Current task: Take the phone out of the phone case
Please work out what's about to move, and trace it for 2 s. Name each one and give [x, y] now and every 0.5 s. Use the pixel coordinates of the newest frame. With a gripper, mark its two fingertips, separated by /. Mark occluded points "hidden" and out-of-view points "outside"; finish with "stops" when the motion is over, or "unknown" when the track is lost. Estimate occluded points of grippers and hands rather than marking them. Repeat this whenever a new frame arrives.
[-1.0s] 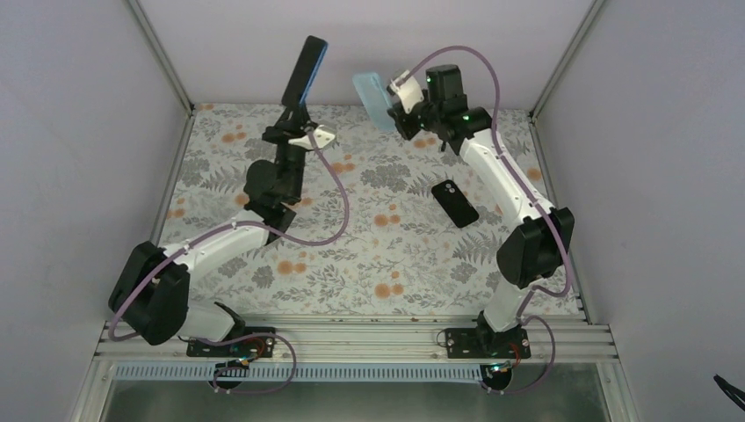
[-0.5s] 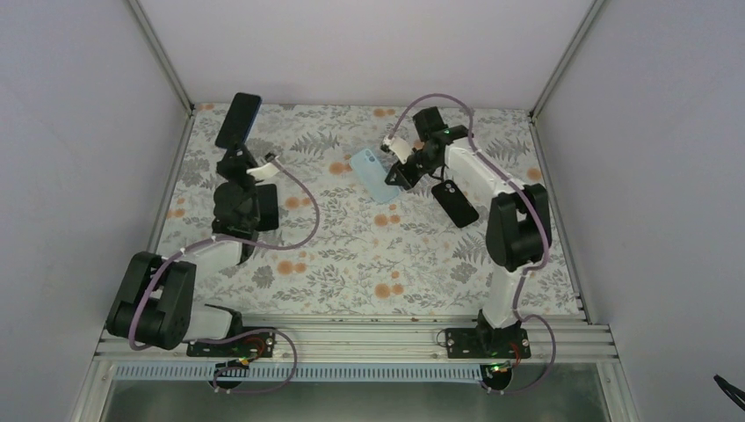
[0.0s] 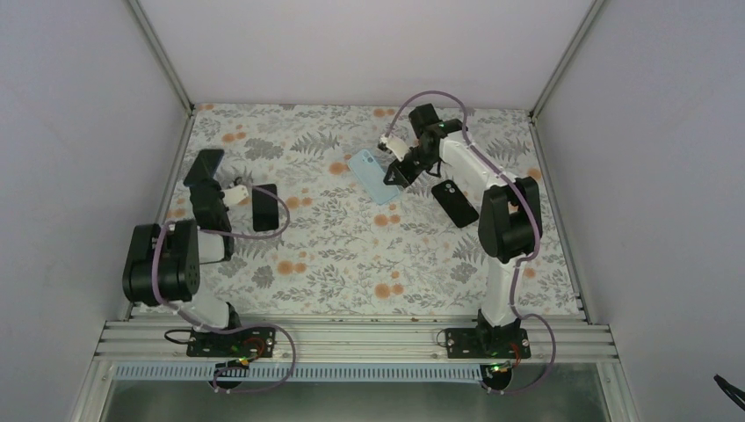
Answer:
black phone with blue edges: [204, 169] [214, 187] [220, 193] stops
light blue phone case: [374, 176] [379, 186] [389, 196] stops
robot's left gripper: [204, 175]/[205, 176] [214, 192]/[216, 199] [217, 185]/[226, 215] [222, 173]/[235, 208] [156, 174]/[197, 183]
robot's right gripper: [387, 182]/[388, 181] [389, 189]/[390, 188] [401, 198]/[409, 192] [421, 186]/[446, 162] [446, 168]/[480, 148]

